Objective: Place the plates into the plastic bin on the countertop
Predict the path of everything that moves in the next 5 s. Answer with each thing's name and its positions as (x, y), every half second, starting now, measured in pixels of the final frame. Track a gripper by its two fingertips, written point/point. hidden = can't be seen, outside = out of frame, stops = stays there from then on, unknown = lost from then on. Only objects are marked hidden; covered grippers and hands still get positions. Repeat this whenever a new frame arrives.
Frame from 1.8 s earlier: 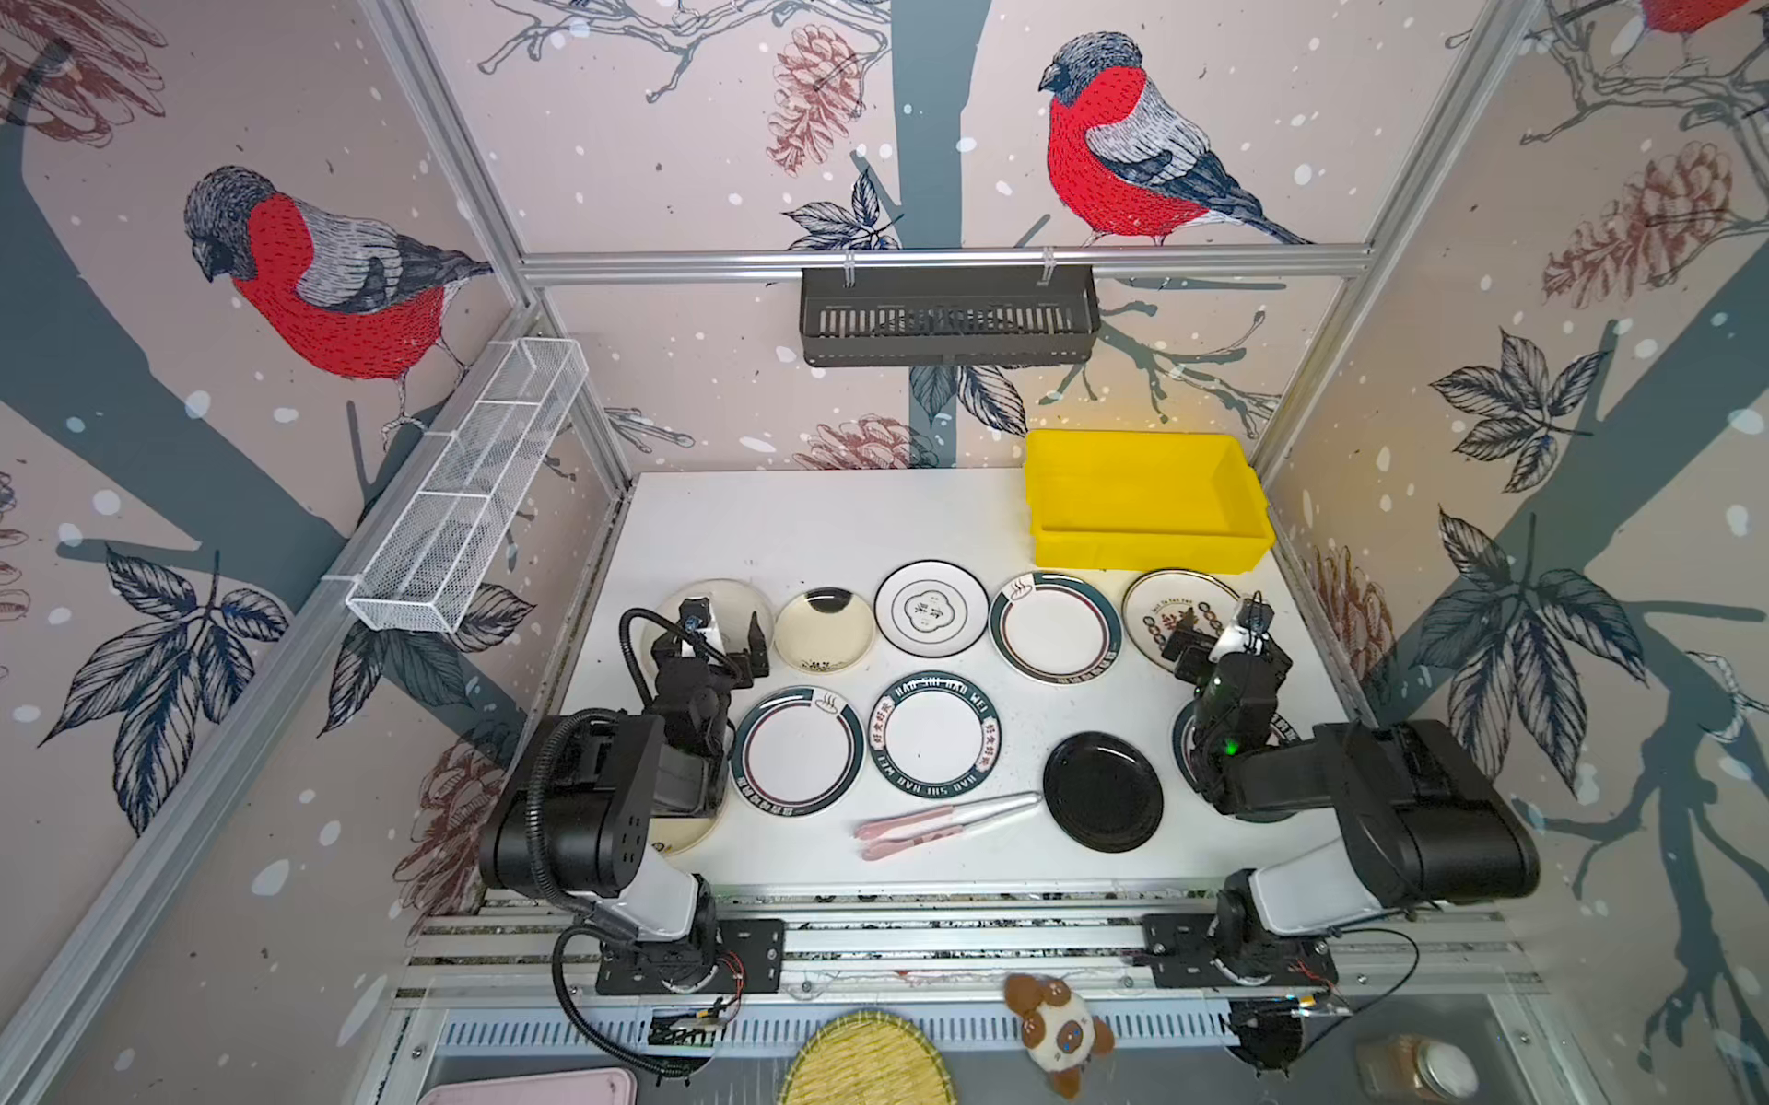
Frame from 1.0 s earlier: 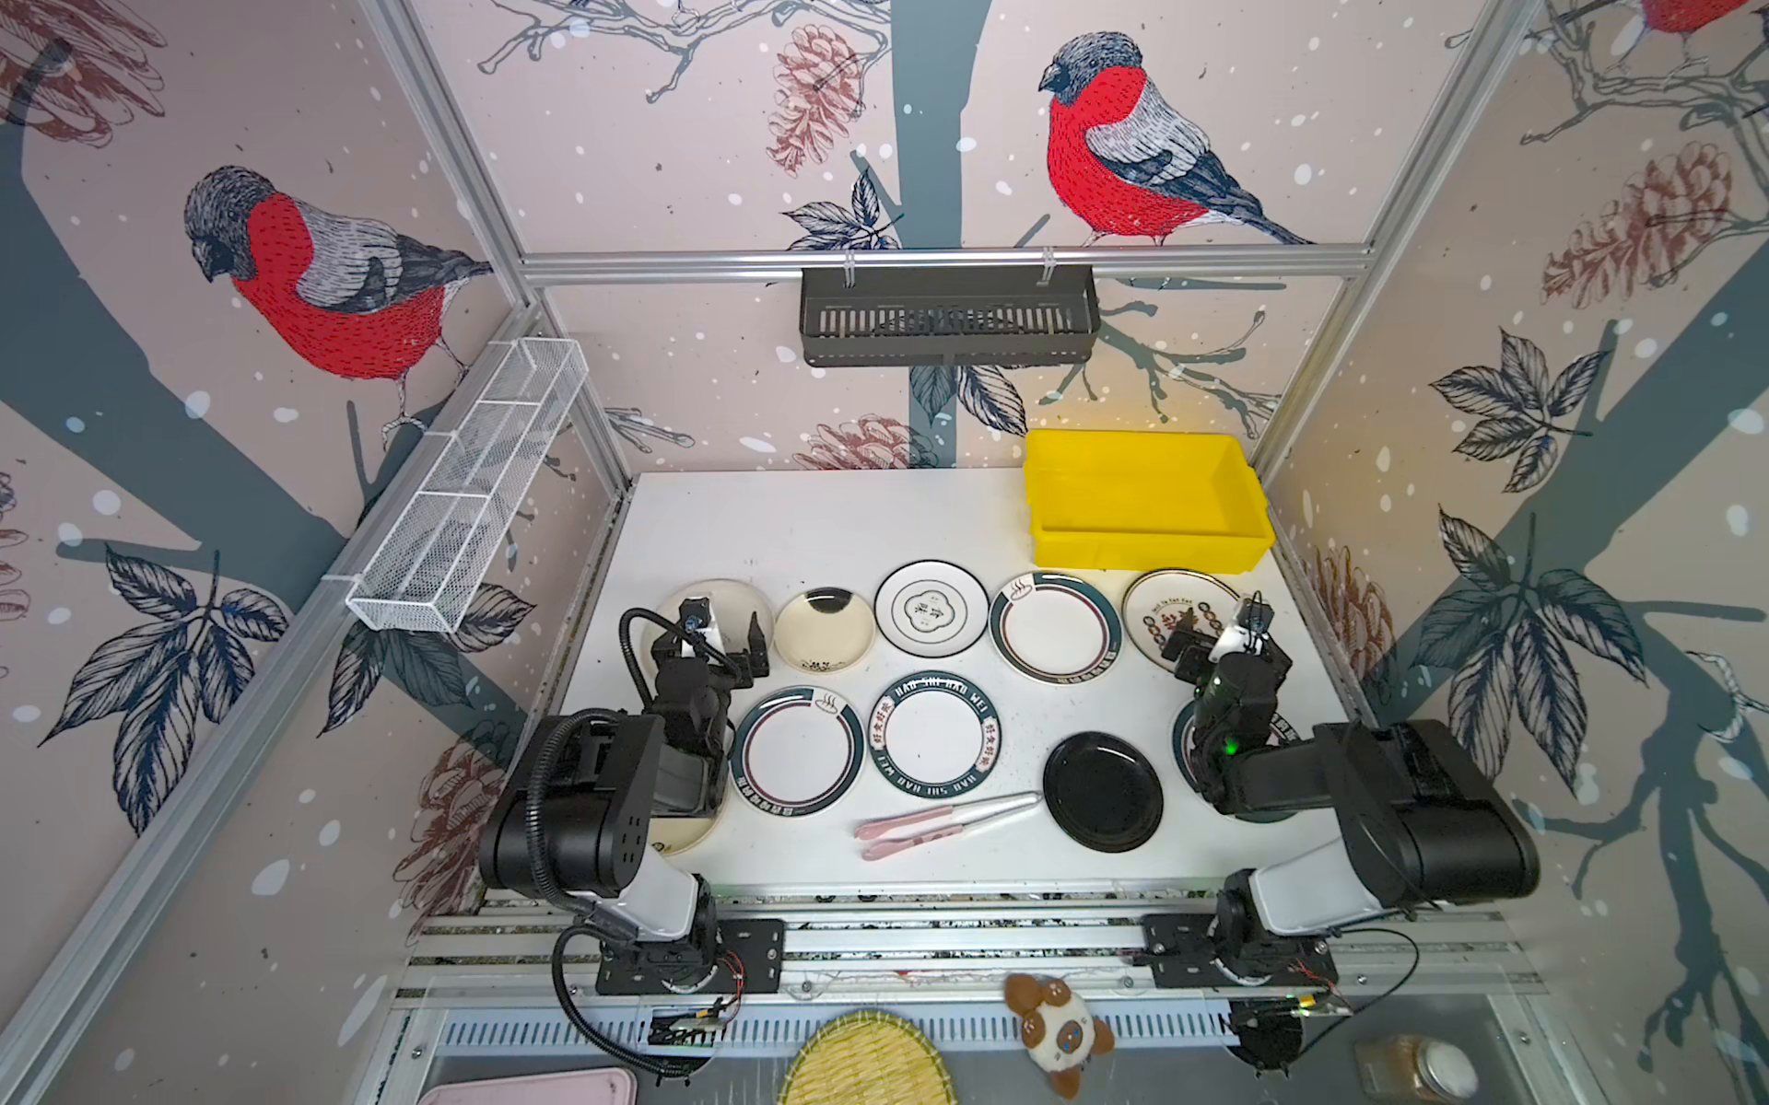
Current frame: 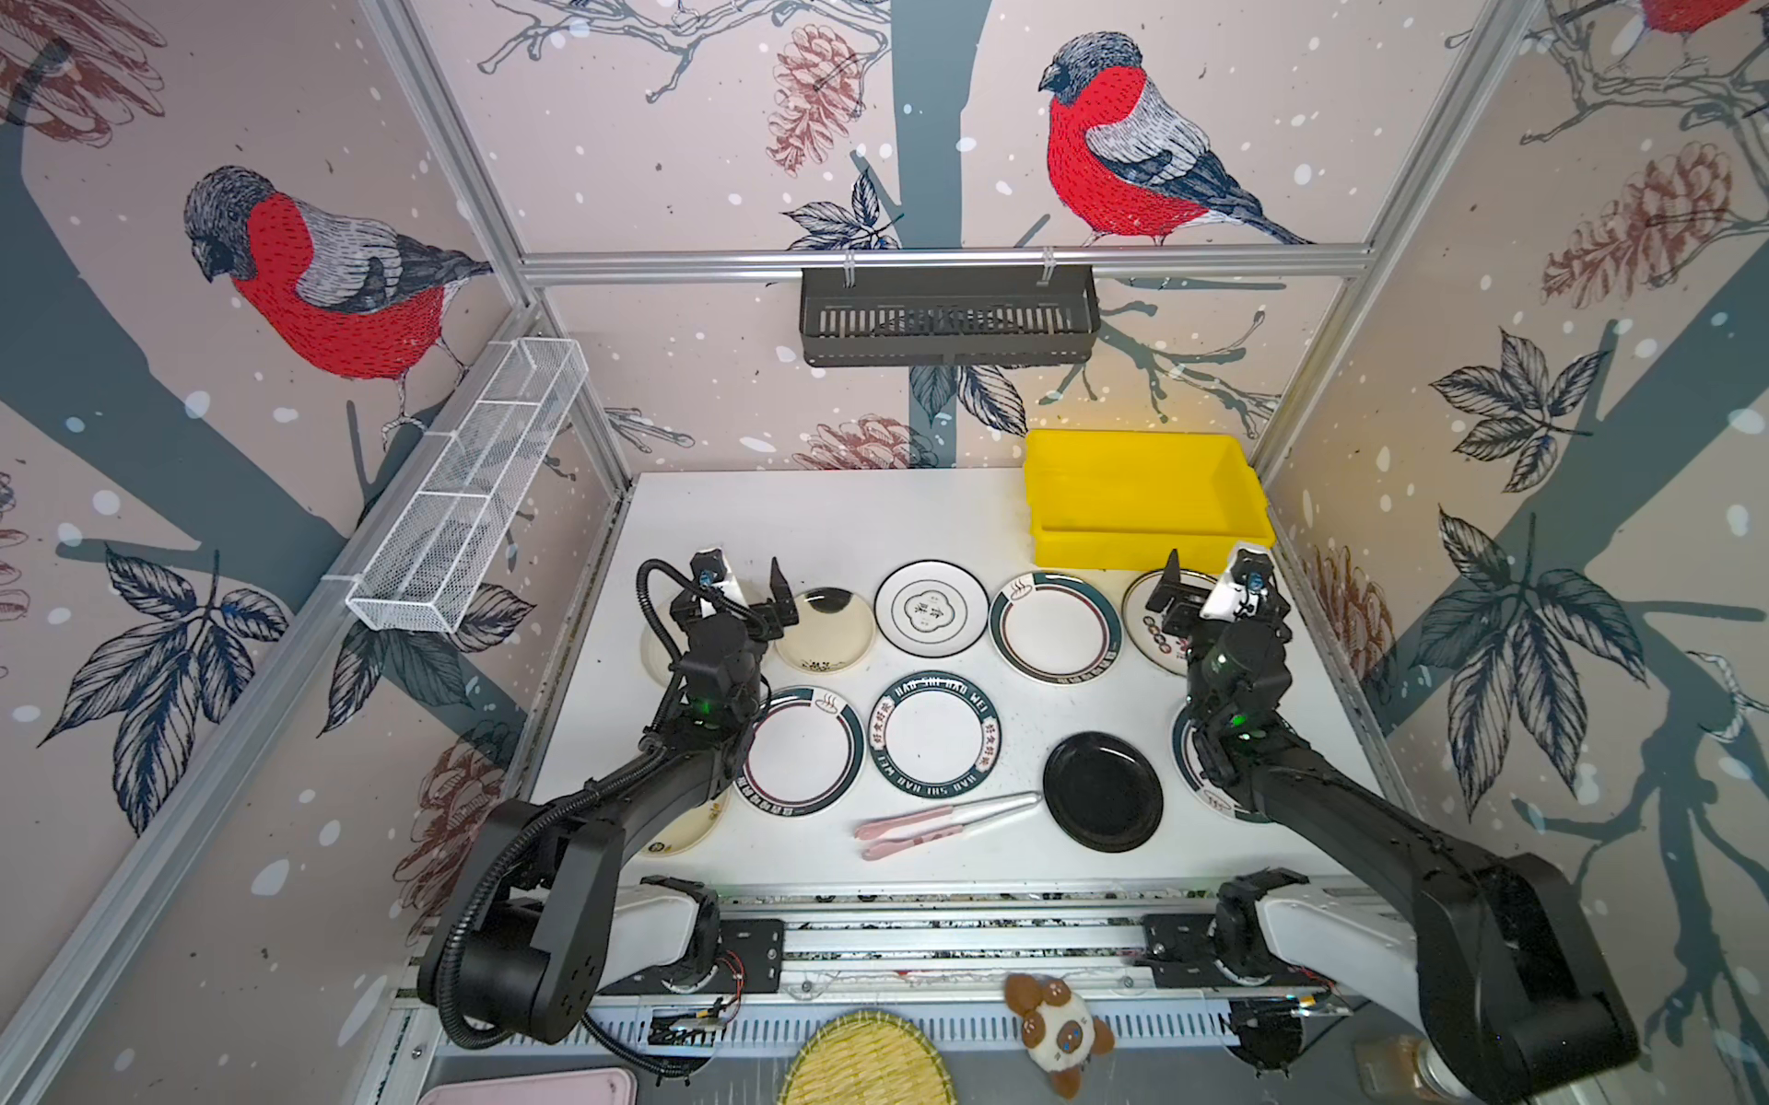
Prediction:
white plate with red characters: (1186, 624) (1186, 624) (1188, 624) (1190, 624) (1190, 623) (1189, 622) (1192, 621) (1208, 618) (1224, 608) (1207, 553) (1166, 489)
robot's left gripper: (703, 575)/(774, 562) (783, 564)/(851, 570) (807, 563)/(875, 574) stops
robot's right gripper: (1175, 554)/(1250, 572) (1233, 608)/(1281, 650) (1236, 632)/(1267, 674) (1228, 644)/(1244, 673) (1232, 650)/(1242, 670) (1234, 648)/(1239, 661) (1237, 656)/(1238, 658) (1248, 657)/(1249, 659) (1272, 637)/(1273, 639) (1268, 584)/(1270, 586) (1221, 500)/(1223, 502)

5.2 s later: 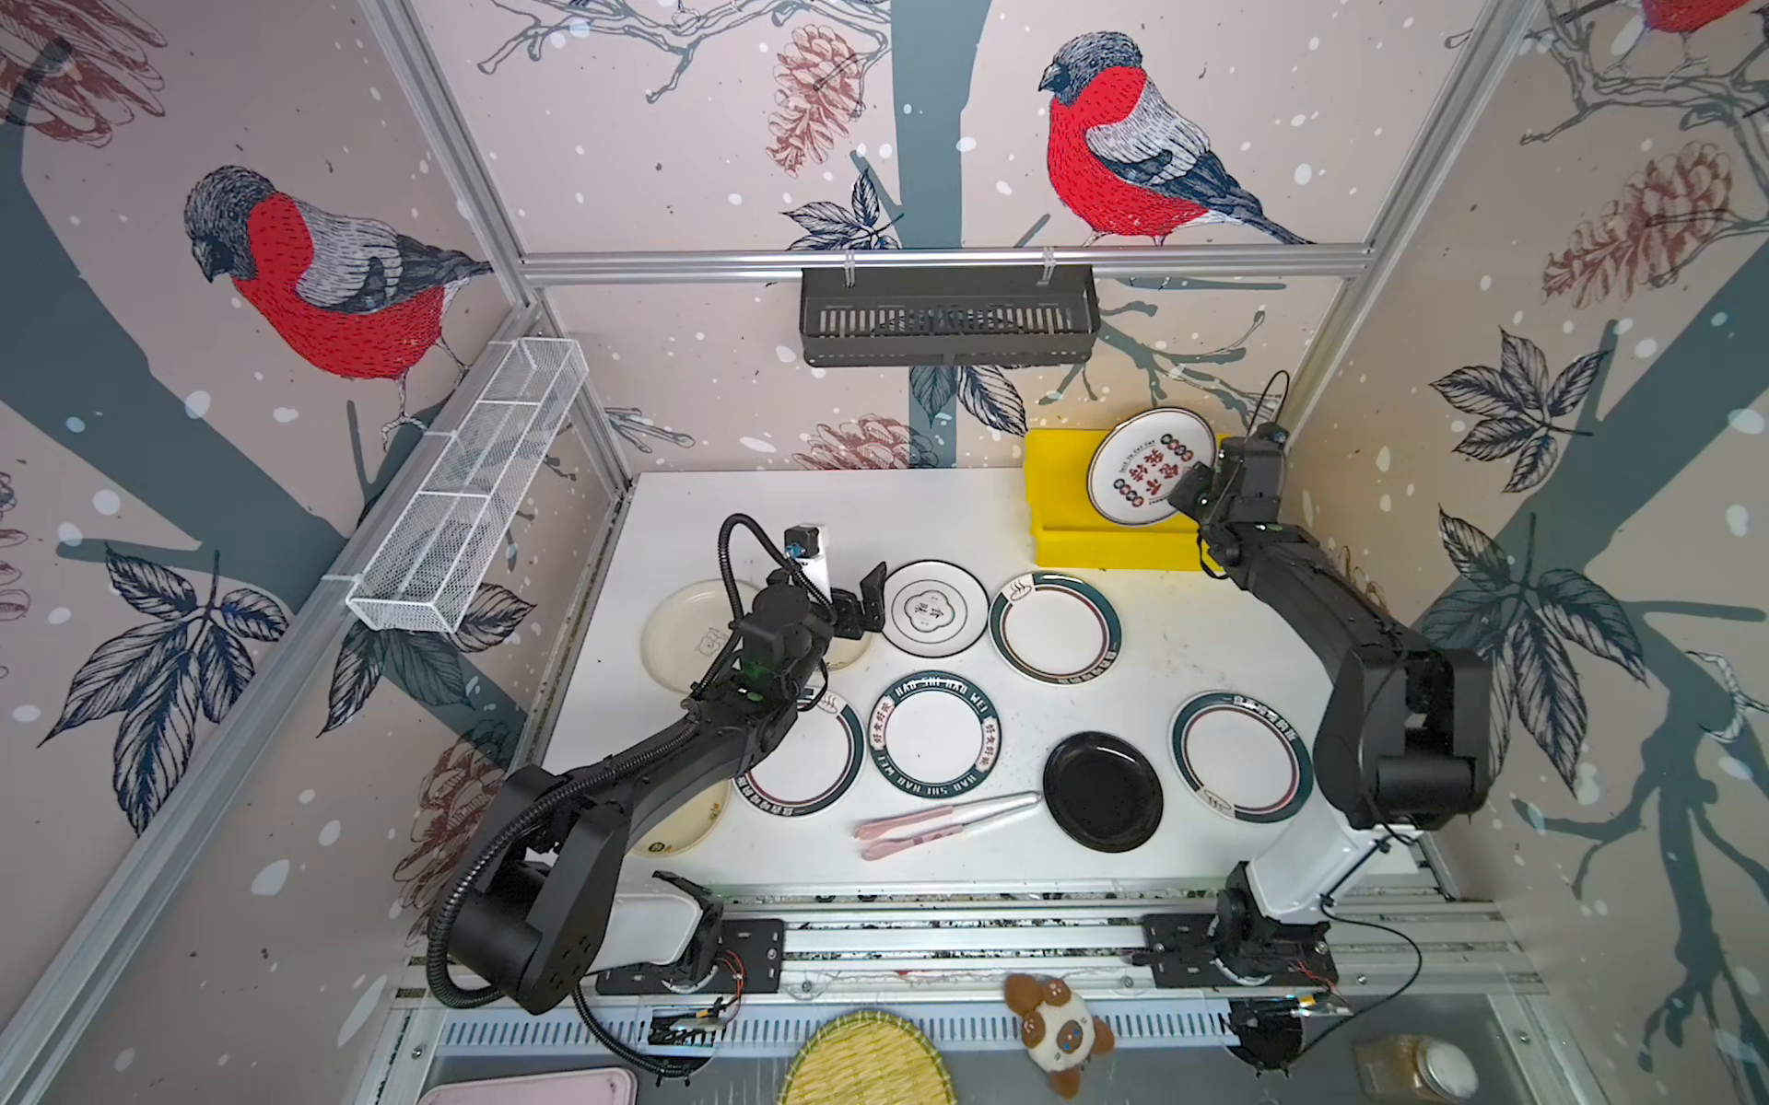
white plate with red characters: (1150, 467) (1108, 461) (1090, 471) (1092, 480) (1092, 489) (1092, 492) stops
robot's left gripper: (818, 559)/(883, 566) (822, 562)/(886, 570) (822, 565)/(886, 573) (822, 567)/(886, 575) (821, 568)/(885, 576) (817, 568)/(882, 574) (817, 569)/(881, 575) (818, 572)/(882, 578) (824, 579)/(889, 586) (833, 600)/(898, 611) (844, 621)/(906, 636)
robot's right gripper: (1201, 477)/(1203, 478) (1152, 461)/(1154, 462) (1130, 472)/(1131, 473) (1140, 481)/(1141, 483) (1137, 494)/(1139, 495) (1138, 491)/(1143, 495) (1146, 487)/(1157, 494) (1143, 489)/(1158, 497) (1158, 508)/(1178, 519) (1171, 633)/(1197, 650) (1128, 670)/(1146, 686)

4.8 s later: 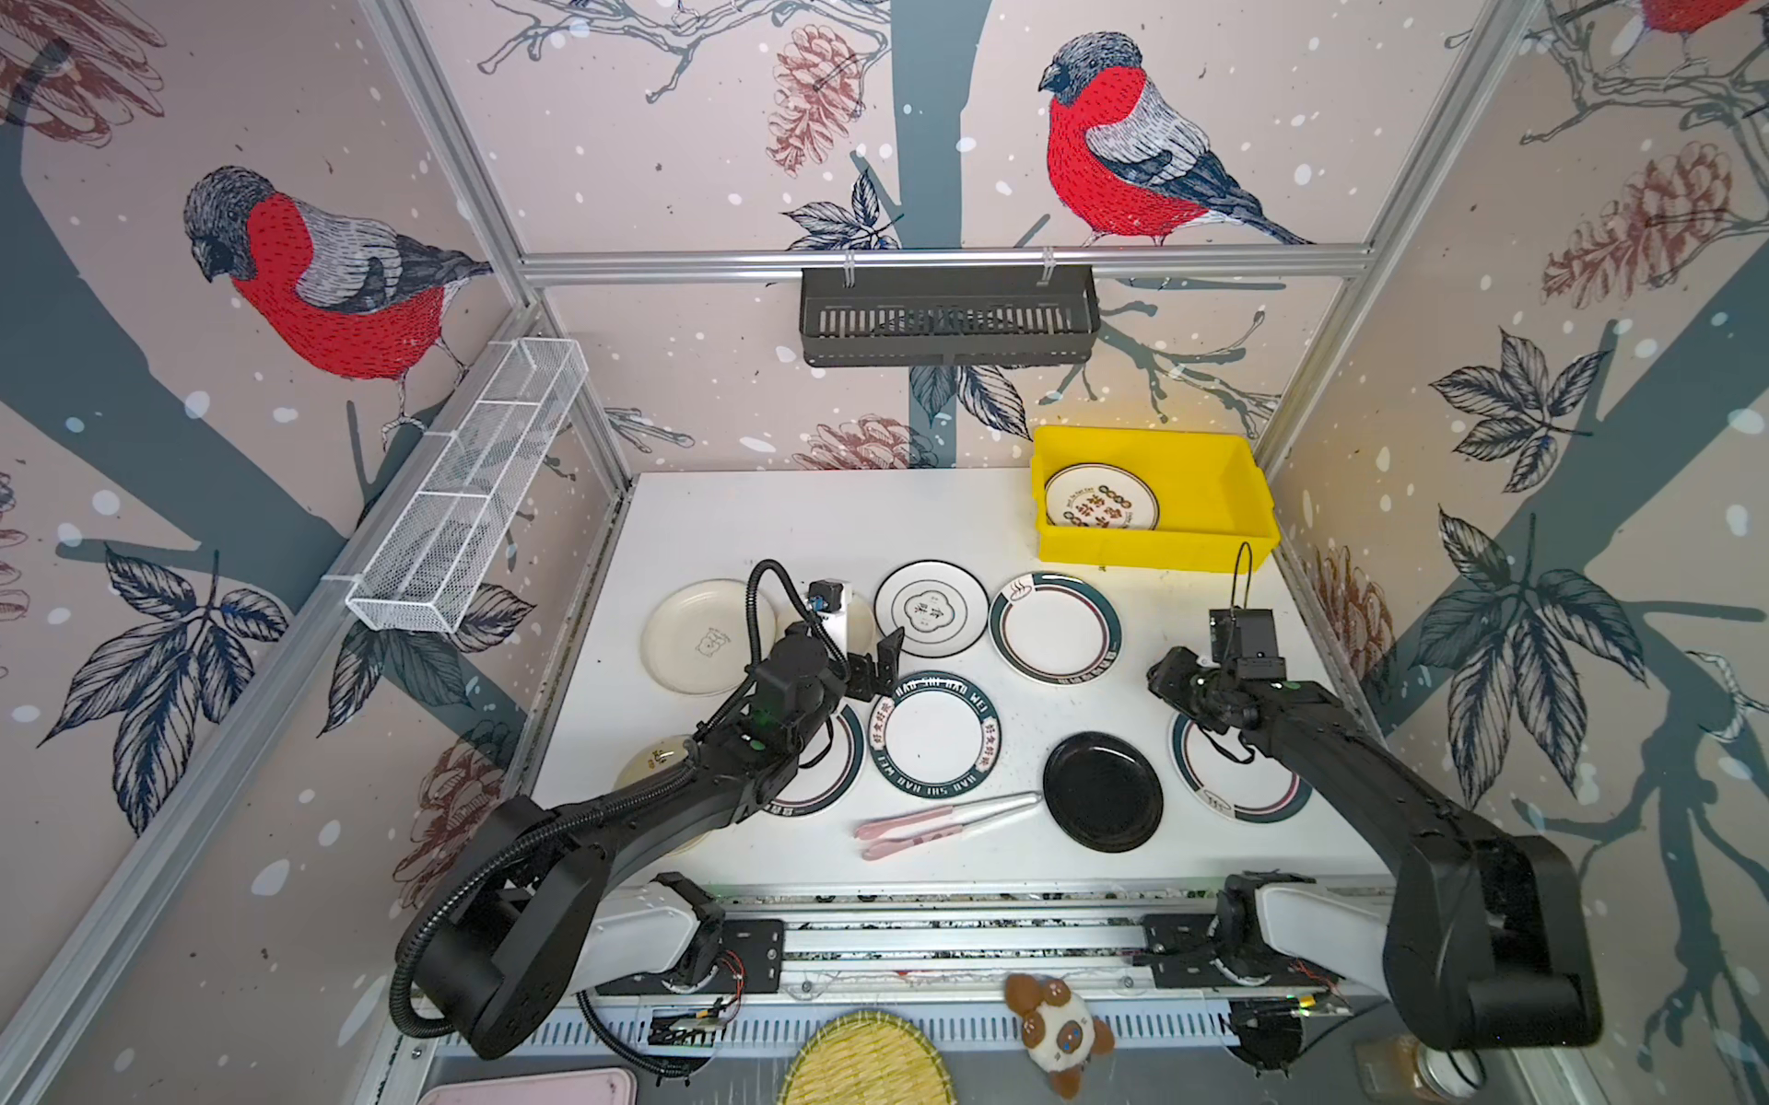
green and red rimmed plate with sticker: (1056, 627) (1056, 627) (1056, 627) (1056, 627) (1053, 630) (1063, 623) (1079, 607) (1096, 554) (1119, 488) (1128, 464) (1120, 490)
robot's left gripper: (838, 617)/(902, 631) (847, 623)/(909, 639) (846, 620)/(908, 636) (846, 620)/(908, 636) (846, 620)/(908, 636) (849, 622)/(910, 638) (849, 622)/(910, 638) (852, 611)/(914, 625) (869, 581)/(930, 595) stops
robot's right gripper: (1148, 668)/(1171, 686) (1112, 656)/(1126, 672) (1104, 659)/(1114, 672) (1106, 653)/(1113, 662) (1103, 652)/(1105, 655) (1113, 641)/(1114, 643) (1129, 630)/(1130, 632) (1146, 575)/(1147, 576) (1165, 492)/(1166, 494) (1175, 473)/(1176, 475) (1163, 493)/(1164, 495)

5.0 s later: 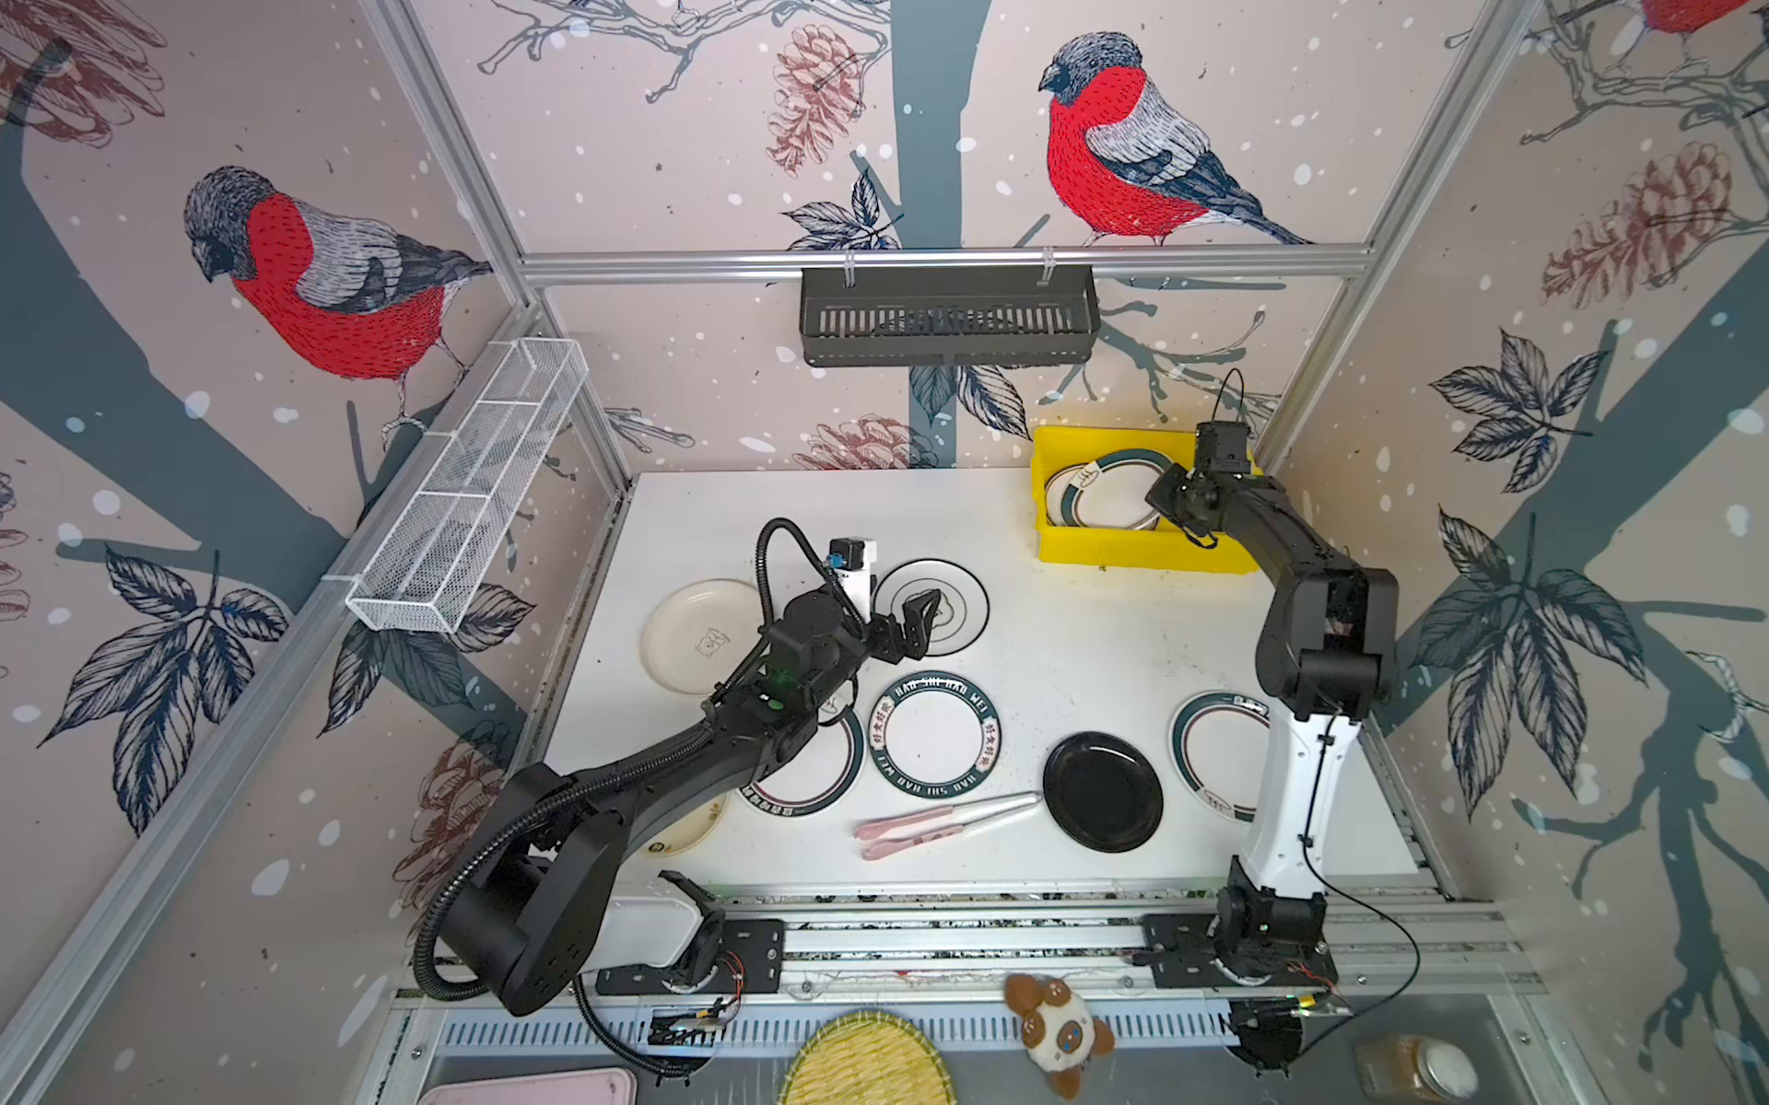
green and red rimmed plate with sticker: (1119, 492) (1102, 484) (1095, 493) stops
green and red rimmed plate: (1241, 757) (1241, 757) (1241, 757) (1241, 757) (1241, 757) (1241, 757) (1241, 757) (1240, 756) (1225, 736) (1208, 715) (1177, 683)
robot's left gripper: (877, 579)/(937, 594) (869, 585)/(930, 598) (868, 587)/(929, 600) (863, 589)/(925, 601) (859, 594)/(920, 606) (851, 615)/(912, 630) stops
robot's right gripper: (1163, 495)/(1164, 496) (1143, 489)/(1145, 491) (1136, 499)/(1144, 504) (1109, 491)/(1152, 514) (1146, 478)/(1203, 504) (1162, 614)/(1223, 649) (1135, 665)/(1187, 704) (1132, 673)/(1184, 713) (1122, 661)/(1171, 700) (1108, 644)/(1156, 681) (1073, 618)/(1119, 650)

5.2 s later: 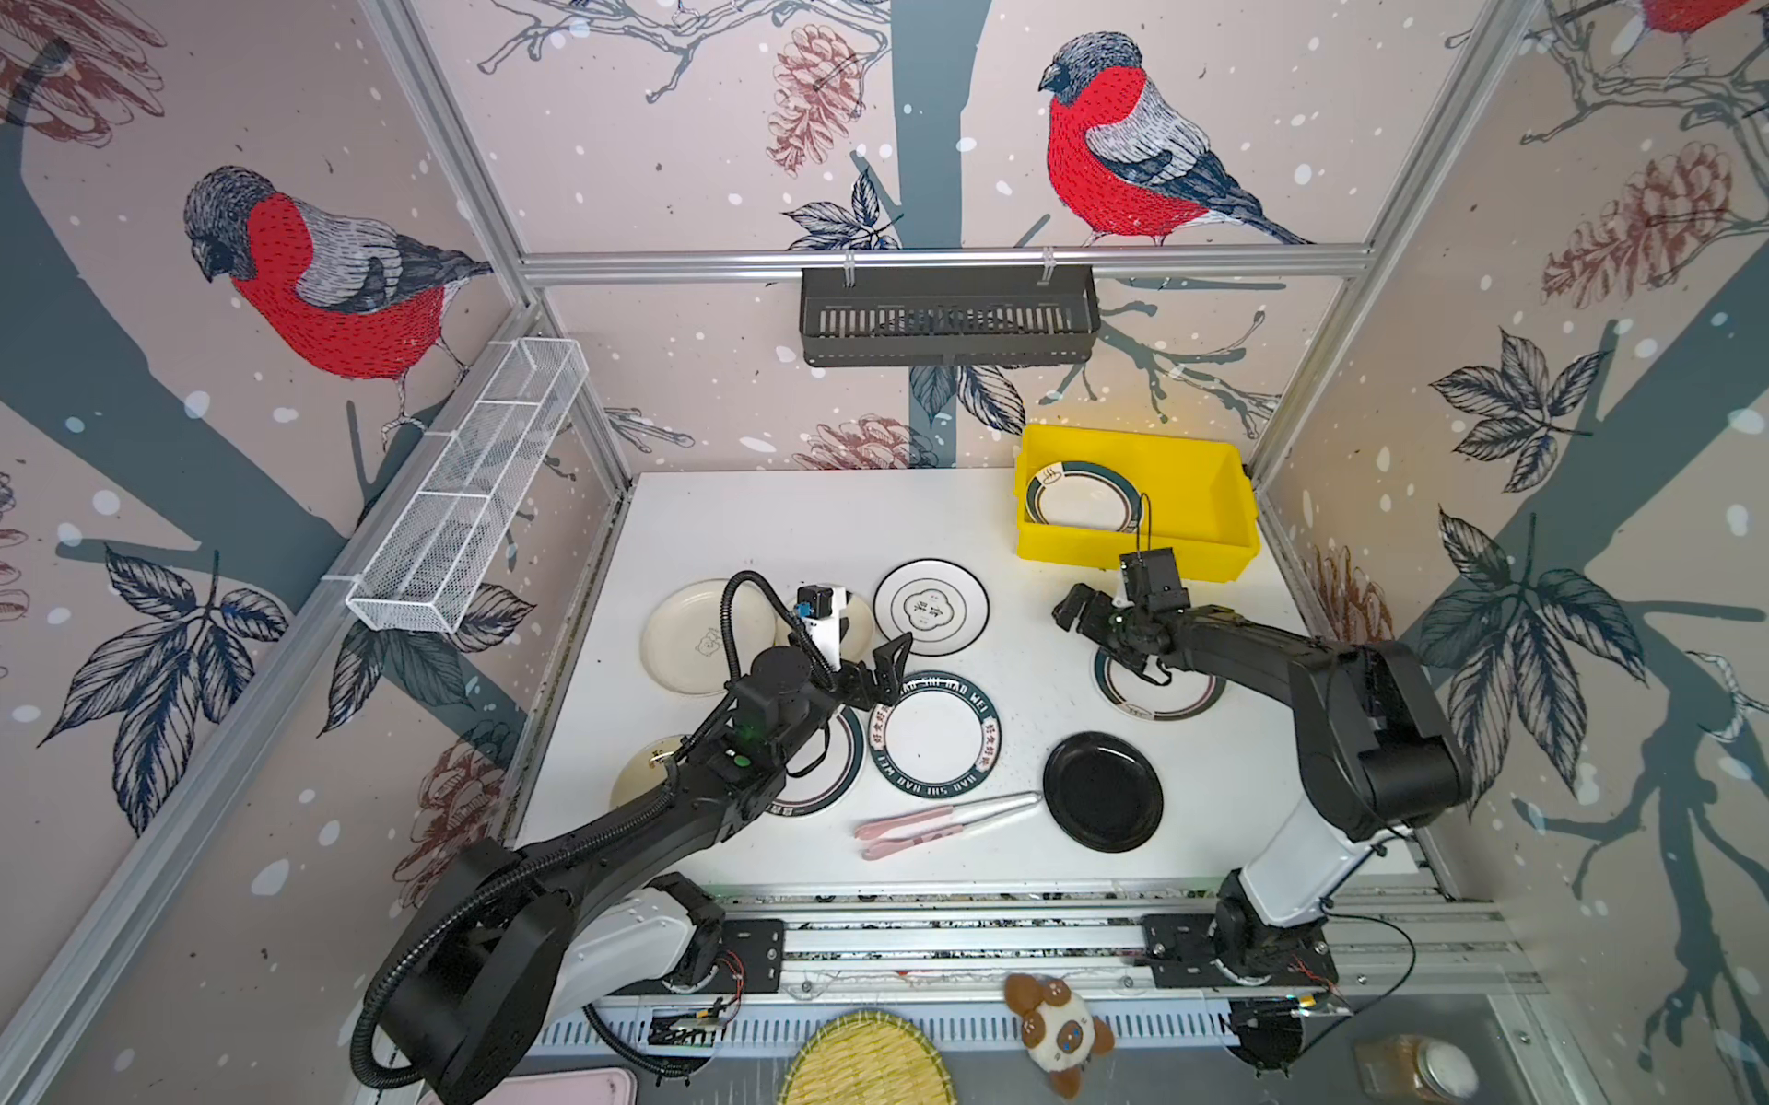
green and red rimmed plate: (1158, 666) (1111, 627) (1103, 630) (1103, 630) (1103, 630) (1102, 630) (1100, 630) (1097, 630) (1109, 625) (1124, 591) (1132, 535)
robot's left gripper: (849, 622)/(909, 636) (840, 620)/(902, 634) (841, 621)/(903, 635) (886, 618)/(940, 638) (940, 622)/(982, 640) stops
robot's right gripper: (1055, 607)/(1100, 638) (1012, 582)/(1054, 610) (1032, 559)/(1072, 587) (1134, 623)/(1166, 660) (1134, 651)/(1152, 677) (1134, 651)/(1143, 665) (1138, 656)/(1142, 662) (1141, 656)/(1142, 658) (1148, 665)/(1149, 667) (1171, 616)/(1172, 617) (1181, 561)/(1182, 563)

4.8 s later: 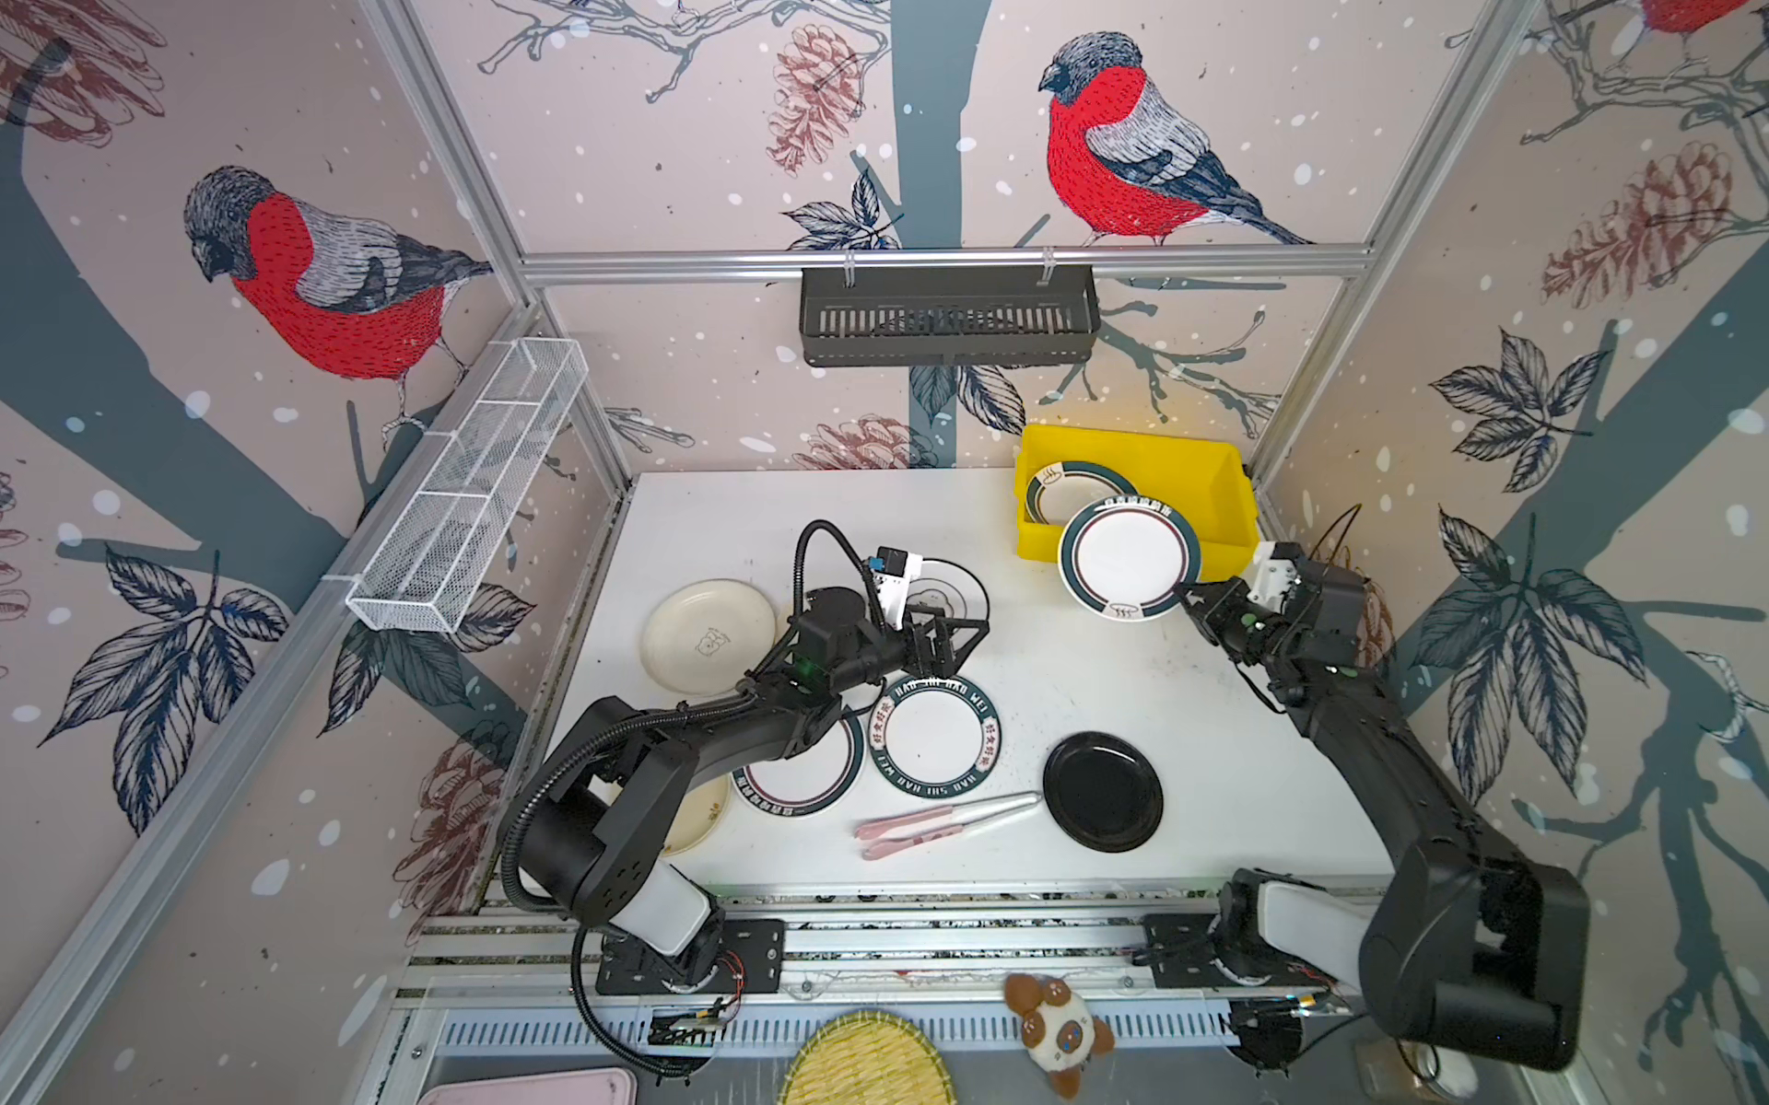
green and red rimmed plate: (1131, 558) (1131, 504) (1111, 476) (1096, 474) (1087, 484) (1079, 489) stops
robot's left gripper: (946, 614)/(988, 627) (934, 605)/(981, 624) (924, 600)/(976, 620) (919, 600)/(973, 621) (921, 599)/(975, 619) (922, 600)/(976, 621) (921, 600)/(976, 621) (907, 615)/(964, 642) (903, 634)/(958, 664) stops
robot's right gripper: (1176, 586)/(1177, 587) (1177, 530)/(1178, 531) (1152, 475)/(1153, 476) (1124, 477)/(1125, 478) (1118, 482)/(1120, 483) (1103, 492)/(1125, 505) (1101, 486)/(1135, 504) (1136, 511)/(1174, 534) (1134, 667)/(1174, 692) (1120, 734)/(1151, 758) (1120, 757)/(1148, 778)

